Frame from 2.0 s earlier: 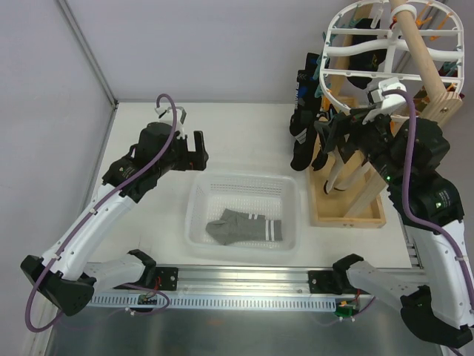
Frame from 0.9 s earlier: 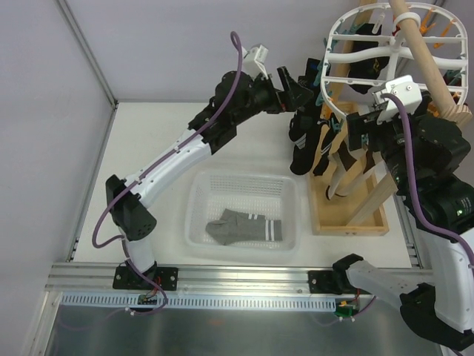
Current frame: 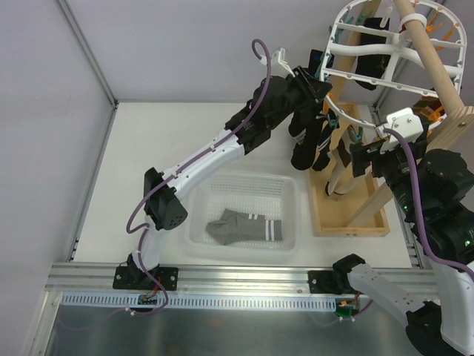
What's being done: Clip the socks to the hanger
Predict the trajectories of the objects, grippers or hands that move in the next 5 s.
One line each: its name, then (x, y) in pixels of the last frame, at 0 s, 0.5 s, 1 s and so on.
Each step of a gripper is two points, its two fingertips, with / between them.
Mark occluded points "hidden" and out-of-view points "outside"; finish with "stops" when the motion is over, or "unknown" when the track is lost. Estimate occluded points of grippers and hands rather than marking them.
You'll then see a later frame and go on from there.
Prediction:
robot's left gripper: (323, 87)/(329, 85) (311, 65)/(315, 62) (298, 60)/(306, 56) (289, 74)/(307, 69) (296, 96)/(314, 89) (318, 92)/(326, 87) (310, 72)/(314, 69) (278, 55)/(290, 44) (262, 69)/(281, 61) (261, 92)/(276, 97) (279, 108)/(287, 120)
robot's right gripper: (353, 143)/(392, 129) (349, 140)/(386, 123) (346, 134)/(373, 118) (353, 123)/(359, 119) (338, 112)/(343, 109) (334, 113)/(365, 101) (347, 126)/(381, 114) (339, 129)/(372, 113) (337, 117)/(352, 109) (330, 111)/(341, 105) (332, 109)/(343, 104)

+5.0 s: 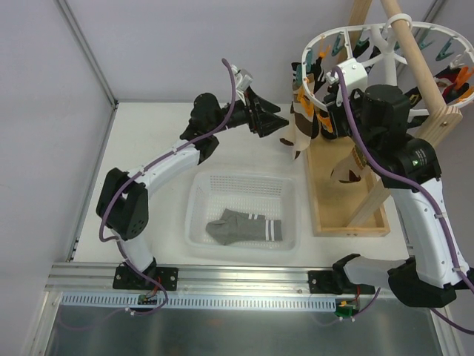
white round clip hanger: (390, 69) (390, 69) (390, 69) (390, 70) (389, 71) (384, 72) (381, 75) (380, 75) (380, 73) (381, 72) (383, 71)
robot's left gripper: (281, 109)/(289, 121) (306, 115)/(312, 126) (313, 103)/(318, 113) (314, 107)/(318, 117) (318, 114)/(319, 115) (307, 115)/(309, 117) (308, 111)/(310, 113) (310, 114)/(312, 116) (309, 118)/(311, 120) (310, 120)/(313, 122) (311, 122)/(314, 124)
robot's right gripper: (332, 109)/(343, 104) (332, 109)/(342, 104) (334, 109)/(344, 104) (335, 109)/(345, 105) (336, 109)/(346, 104) (335, 106)/(351, 101) (324, 115)/(345, 106) (296, 119)/(313, 114) (298, 113)/(316, 110) (295, 112)/(315, 109) (297, 113)/(318, 110)

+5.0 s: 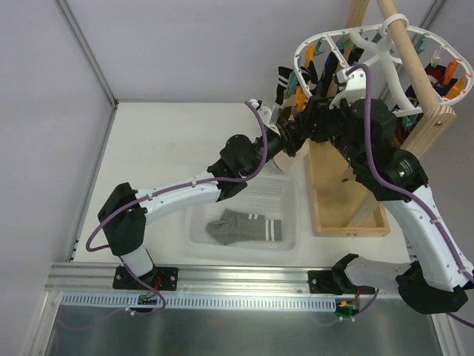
white round clip hanger: (384, 71) (383, 70) (383, 70) (381, 70) (381, 70) (387, 69) (394, 71) stops
robot's left gripper: (311, 122)/(314, 124) (312, 124)/(315, 126) (310, 126)/(313, 127) (310, 126)/(312, 127) (310, 126)/(312, 128) (300, 129)/(317, 144) (239, 140)/(258, 148) (220, 196)/(238, 202) (225, 208)/(240, 212) (234, 213)/(248, 217) (238, 214)/(244, 215)
robot's right gripper: (297, 113)/(318, 111) (295, 115)/(319, 112) (297, 115)/(316, 113) (295, 114)/(315, 113) (304, 112)/(310, 112) (318, 110)/(325, 111) stops

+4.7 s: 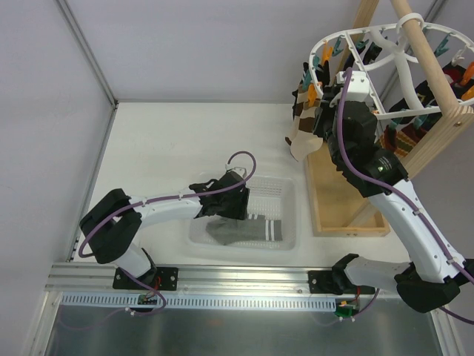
grey sock with white stripes: (237, 223) (240, 213) (239, 205) (224, 205) (223, 205) (223, 204) (223, 204) (223, 203) (228, 192) (256, 179) (287, 165)
grey sock with white stripes: (244, 231) (241, 225) (239, 221) stops
robot's left gripper: (235, 213)/(247, 215) (240, 213)/(241, 213) (235, 181)/(236, 181) (220, 195)/(225, 196) (226, 181)/(244, 192) (234, 202)/(245, 216) (236, 204)/(244, 215) (239, 206)/(241, 207) (243, 188)/(244, 189) (264, 167)/(265, 168) (295, 145)/(296, 145)

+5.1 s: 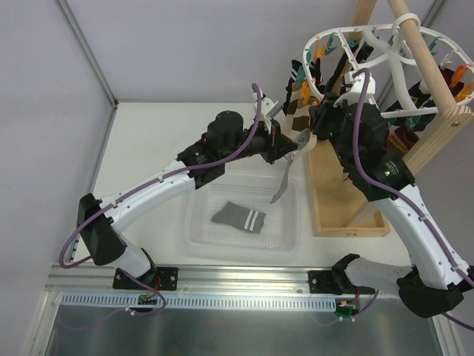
grey sock with white stripes: (290, 163) (292, 162) (292, 159) (290, 156) (292, 157) (292, 155) (293, 154) (291, 153) (289, 144) (288, 136) (288, 136)
robot's left gripper: (297, 144)/(297, 144) (300, 138)/(301, 139) (304, 134)/(304, 135) (302, 130)/(303, 130) (306, 126)/(307, 127) (305, 122)/(305, 122) (307, 120)/(307, 120) (303, 121)/(304, 121) (295, 117)/(296, 118) (293, 112)/(294, 112) (294, 109)/(294, 110)
robot's right gripper: (312, 107)/(319, 108) (312, 107)/(319, 108) (312, 107)/(319, 108) (313, 107)/(319, 108) (313, 107)/(319, 107) (313, 107)/(319, 107) (313, 107)/(320, 107) (302, 108)/(325, 109) (300, 110)/(327, 110) (321, 125)/(351, 123) (323, 128)/(352, 125)

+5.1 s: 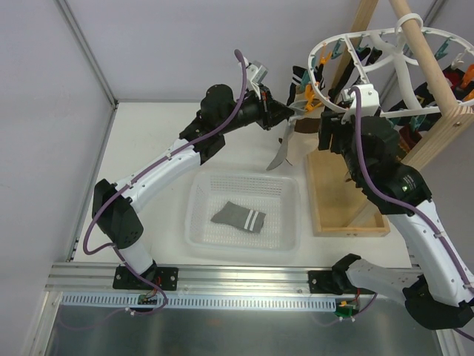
grey sock with white stripes: (287, 136) (284, 137) (290, 133) (301, 123) (302, 128) (301, 128) (301, 131) (301, 132) (300, 136) (300, 140) (300, 143)
robot's left gripper: (293, 109)/(294, 110) (292, 110)/(293, 111) (292, 110)/(293, 111) (281, 105)/(294, 115) (303, 111)/(312, 127) (319, 113)/(325, 126) (328, 106)/(331, 116) (330, 110)/(333, 120) (329, 115)/(330, 118) (327, 125)/(329, 128) (327, 124)/(329, 127)
robot's right gripper: (324, 125)/(352, 122) (333, 117)/(355, 116) (325, 114)/(348, 113) (331, 110)/(345, 110) (334, 110)/(347, 110) (335, 110)/(348, 110) (335, 111)/(347, 111) (336, 110)/(348, 110) (335, 110)/(349, 110) (325, 109)/(344, 109) (318, 116)/(340, 116)

